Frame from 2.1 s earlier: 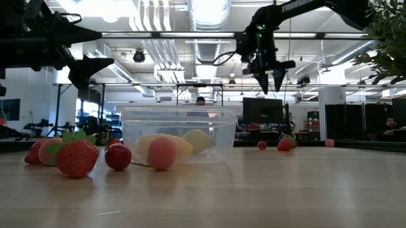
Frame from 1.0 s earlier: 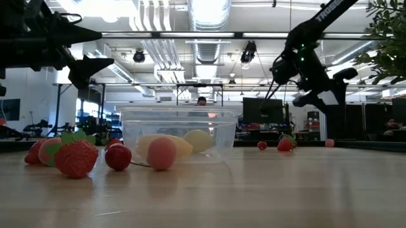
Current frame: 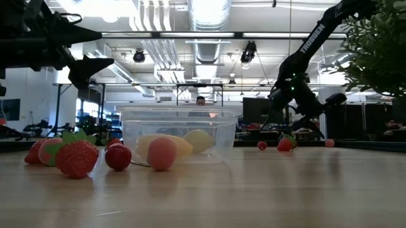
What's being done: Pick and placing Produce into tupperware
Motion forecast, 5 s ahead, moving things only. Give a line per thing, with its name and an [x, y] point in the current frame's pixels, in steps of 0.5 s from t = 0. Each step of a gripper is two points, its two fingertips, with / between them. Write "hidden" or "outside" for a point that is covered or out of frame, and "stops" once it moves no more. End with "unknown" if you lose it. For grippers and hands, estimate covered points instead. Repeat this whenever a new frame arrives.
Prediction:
green plant in black pot: [383, 56] [384, 64] [384, 68] [384, 69] [384, 70] stops
robot's right gripper: [323, 141]/[336, 134] [323, 141]/[333, 136] [321, 142]/[331, 138] [321, 143]/[332, 140] [331, 135]/[343, 131] [326, 142]/[338, 140] [330, 142]/[341, 142] [326, 140]/[336, 140] [326, 143]/[336, 143] [319, 144]/[329, 144] [323, 144]/[333, 145]

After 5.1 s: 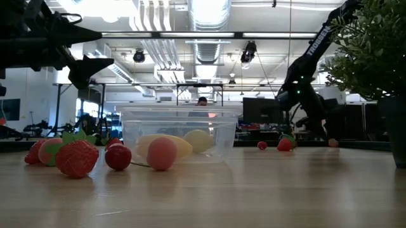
small pink peach: [333, 143] [333, 143] [334, 143] [335, 143] [335, 143] [322, 137] [290, 119] [254, 103] [215, 96] hidden hidden
green plant in black pot: [382, 72] [382, 72] [382, 72] [382, 72] [382, 72] [380, 73] [376, 76] stops
robot's right gripper: [328, 144]/[338, 144] [327, 145]/[337, 145] [326, 147]/[335, 148] [330, 147]/[337, 147] [332, 147]/[336, 148] [321, 143]/[325, 144] [286, 121]/[291, 121] [238, 89]/[243, 91] [200, 76]/[206, 82] [177, 113]/[193, 122] [239, 86]/[257, 84]

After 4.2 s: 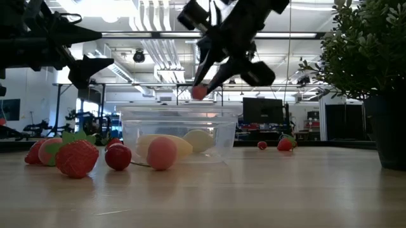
red cherry: hidden hidden hidden hidden hidden hidden hidden [289, 141] [272, 123] [233, 93] [198, 72]
robot's right gripper: [194, 97]/[201, 102] [179, 92]/[198, 100] [252, 94]/[268, 92] [278, 126]/[294, 126] [287, 138]/[302, 138] [285, 145]/[300, 145] [284, 148]/[298, 149] [289, 149]/[295, 149] [274, 125]/[280, 126] [228, 80]/[235, 84] [183, 81]/[191, 87]

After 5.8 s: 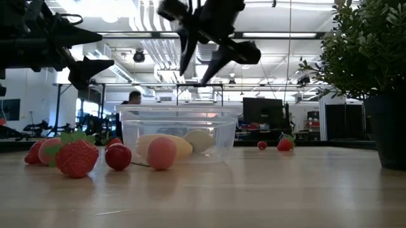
robot's left gripper: [113, 64]/[102, 44] [113, 64]/[102, 44] [113, 64]/[102, 47] [114, 73]/[106, 58] [115, 82]/[111, 69] [115, 84]/[114, 73] [116, 87]/[115, 76] stops
robot's right gripper: [184, 82]/[202, 91] [245, 102]/[263, 100] [272, 117]/[286, 114] [280, 136]/[294, 133] [280, 142]/[294, 141] [279, 145]/[293, 144] [280, 146]/[292, 145] [282, 145]/[288, 145] [263, 126]/[270, 127] [214, 74]/[222, 82] [163, 101]/[178, 113]

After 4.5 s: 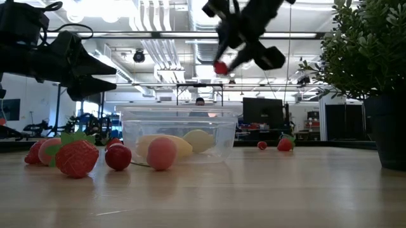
red strawberry with green leaves: [286, 144] [286, 144] [286, 144] [286, 144] [286, 144] [286, 144] [286, 144] [286, 144] [276, 134] [253, 109] [229, 84]
robot's right gripper: [214, 74]/[222, 82] [163, 101]/[178, 113] [237, 94]/[258, 94] [271, 116]/[277, 113] [290, 135]/[290, 132] [283, 126]/[281, 124] [290, 141]/[286, 137] [290, 152]/[284, 147] [282, 153]/[278, 148] [283, 153]/[281, 149] [250, 113]/[252, 114]

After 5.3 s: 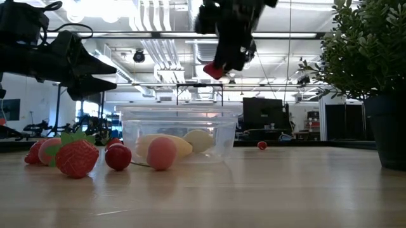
red strawberry with green leaves: [215, 70] [206, 106] [203, 134] [202, 145] stops
red cherry: [262, 146] [262, 146] [262, 146] [262, 146] [263, 146] [263, 146] [264, 145] [253, 117] hidden hidden hidden
robot's right gripper: [215, 77]/[216, 84] [202, 110]/[202, 109] [224, 100]/[232, 103] [249, 132]/[265, 131] [253, 146]/[269, 145] [255, 151]/[269, 151] [256, 150]/[264, 150] [249, 126]/[254, 128] [195, 92]/[199, 98] [184, 102]/[193, 112] [188, 119]/[202, 125]

